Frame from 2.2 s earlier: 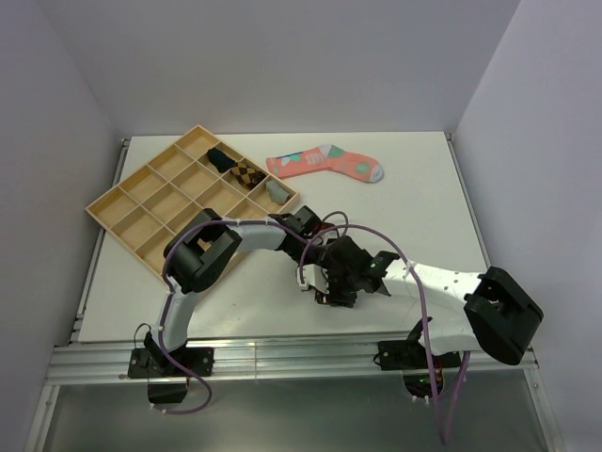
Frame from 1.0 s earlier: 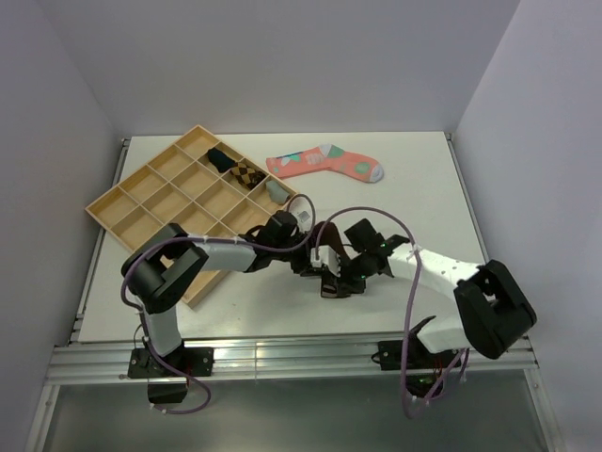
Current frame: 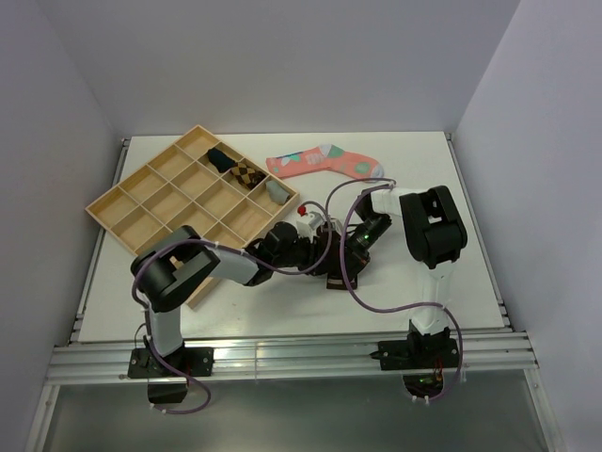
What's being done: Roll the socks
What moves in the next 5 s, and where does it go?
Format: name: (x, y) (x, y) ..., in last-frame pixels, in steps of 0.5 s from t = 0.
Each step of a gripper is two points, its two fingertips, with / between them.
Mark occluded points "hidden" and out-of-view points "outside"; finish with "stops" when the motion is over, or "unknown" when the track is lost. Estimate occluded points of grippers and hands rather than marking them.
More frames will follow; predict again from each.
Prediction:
dark brown sock with striped cuff: (338, 257) (338, 257) (338, 258) (342, 259) (341, 269) (336, 280) (332, 282) (330, 280) (328, 278) stops
robot's left gripper: (331, 264)/(335, 267) (335, 275)/(339, 278) (337, 278)/(340, 280) (340, 280)/(340, 280) (352, 282)/(352, 282) (336, 296)/(336, 296) (334, 297)/(334, 297) (319, 270)/(319, 270) (322, 281)/(322, 281) (324, 287)/(324, 287) (325, 287)/(325, 287)
robot's right gripper: (344, 283)/(344, 282) (344, 283)/(345, 283) (345, 283)/(345, 283) (346, 282)/(347, 282) (359, 275)/(365, 269) (359, 264)/(366, 255) (352, 257)/(358, 248) (348, 250)/(353, 243) (336, 243)/(342, 238) (322, 252)/(328, 248) (320, 258)/(323, 257)

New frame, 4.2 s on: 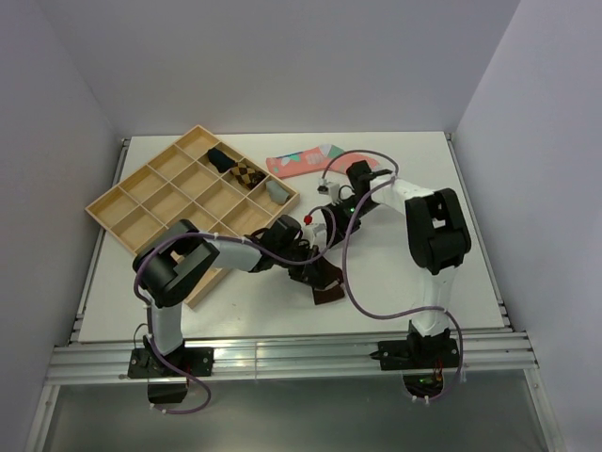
dark brown sock with striped cuff: (326, 277) (326, 277) (325, 276) (323, 274) (323, 273) (329, 268) (332, 265) (336, 257) stops
robot's right gripper: (327, 247)/(334, 242) (322, 255)/(327, 252) (319, 259)/(322, 258) (314, 262)/(317, 261) (310, 262)/(313, 261) (318, 253)/(322, 252) (326, 246)/(329, 246) (329, 241)/(335, 241) (349, 220)/(358, 218) (352, 275)/(357, 261) (344, 285)/(345, 269)

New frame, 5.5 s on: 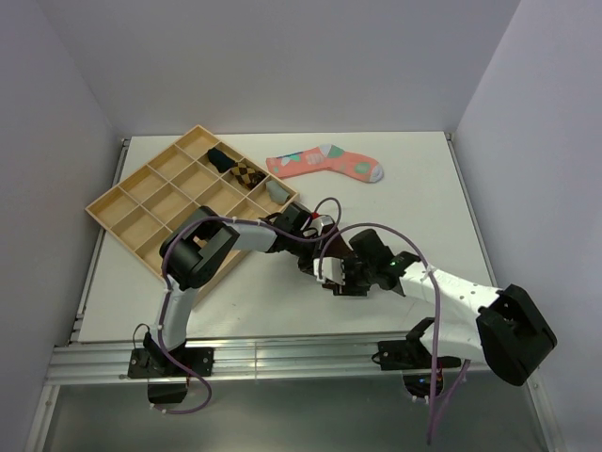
robot's left gripper: (333, 280)/(333, 280) (333, 280)/(333, 280) (327, 274)/(329, 273) (314, 259)/(317, 258) (321, 257)/(328, 260) (330, 263)/(336, 269) (336, 269)/(336, 269) (338, 268)/(338, 268) (337, 271)/(337, 271) (337, 277)/(337, 277) (343, 283)/(343, 283)
robot's right gripper: (344, 289)/(343, 273) (343, 282)/(343, 281) (341, 279)/(341, 279) (342, 276)/(342, 276) (342, 276)/(342, 276) (344, 277)/(344, 277) (344, 277)/(344, 277) (344, 272)/(348, 269) (350, 256)/(355, 251) (366, 257)/(372, 247) (350, 284)/(352, 270)

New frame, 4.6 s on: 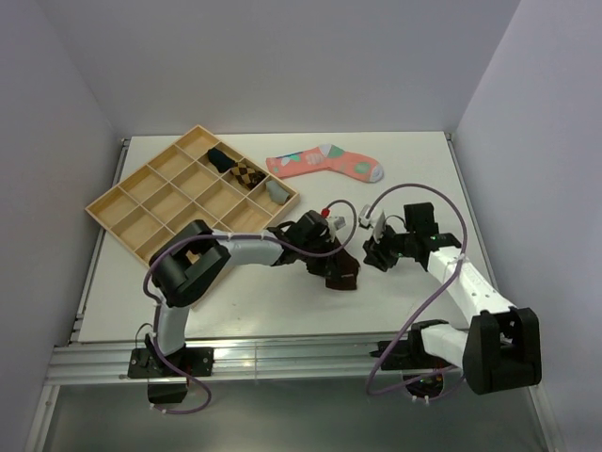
robot's left gripper: (340, 279)/(340, 279) (343, 283)/(343, 283) (343, 286)/(343, 286) (343, 286)/(343, 286) (339, 284)/(343, 283) (326, 270)/(330, 268) (328, 267)/(333, 269) (341, 270)/(346, 276) (340, 280)/(344, 284) (344, 283)/(346, 285) (349, 283)/(349, 283)
robot's right gripper: (364, 261)/(369, 250) (348, 288)/(349, 274) (352, 296)/(352, 282) (351, 299)/(350, 286) (350, 292)/(349, 287) (353, 289)/(353, 286) (352, 290)/(352, 288) (352, 290)/(353, 289) (353, 290)/(353, 289) (354, 291)/(355, 290) (357, 290)/(360, 288)

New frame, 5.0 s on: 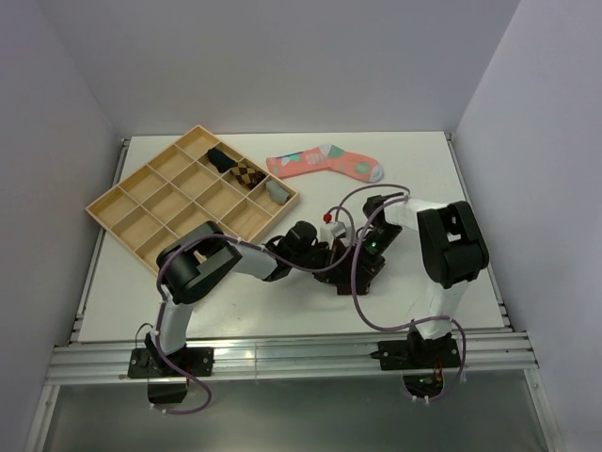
dark brown sock with striped cuff: (349, 266) (345, 267) (344, 268) (342, 268) (342, 268) (340, 266) (340, 266) (339, 272) stops
robot's left gripper: (350, 283)/(350, 283) (346, 280)/(346, 280) (344, 281)/(344, 281) (340, 280)/(340, 280) (340, 281)/(340, 281) (337, 277)/(338, 277) (327, 249)/(330, 248) (322, 259)/(323, 259) (328, 257)/(329, 256) (314, 263)/(320, 263) (320, 263)/(327, 268)
robot's right gripper: (357, 290)/(360, 287) (359, 281)/(365, 273) (362, 273)/(367, 261) (357, 292)/(357, 277) (352, 296)/(351, 280) (349, 286)/(349, 283) (348, 289)/(348, 286) (346, 292)/(346, 290) (344, 285)/(344, 284) stops

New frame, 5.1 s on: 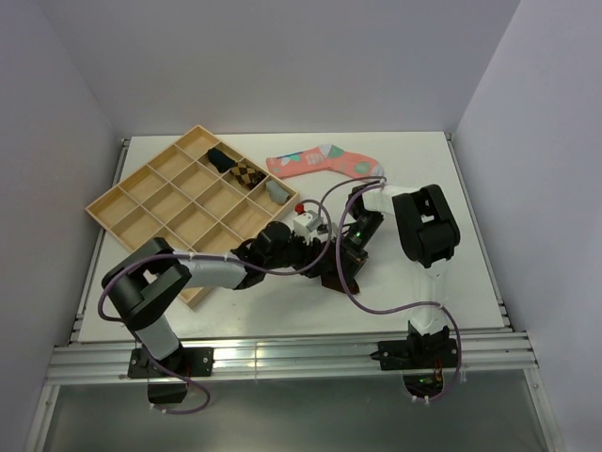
dark brown sock with striped cuff: (336, 268) (337, 268) (339, 268) (340, 270) (340, 273) (339, 275) (342, 275) (349, 271) stops
robot's left gripper: (324, 259)/(332, 265) (333, 272)/(340, 279) (340, 280)/(341, 280) (342, 285)/(342, 285) (342, 287)/(342, 287) (342, 287)/(342, 287) (341, 290)/(341, 290) (347, 284)/(347, 284) stops
robot's right gripper: (344, 285)/(345, 284) (345, 284)/(346, 283) (346, 284)/(347, 284) (343, 255)/(347, 253) (335, 249)/(342, 245) (338, 255)/(339, 255) (350, 250)/(350, 250) (355, 245)/(355, 245) (354, 238)/(360, 234) (368, 243)/(374, 235) (365, 280)/(367, 264)

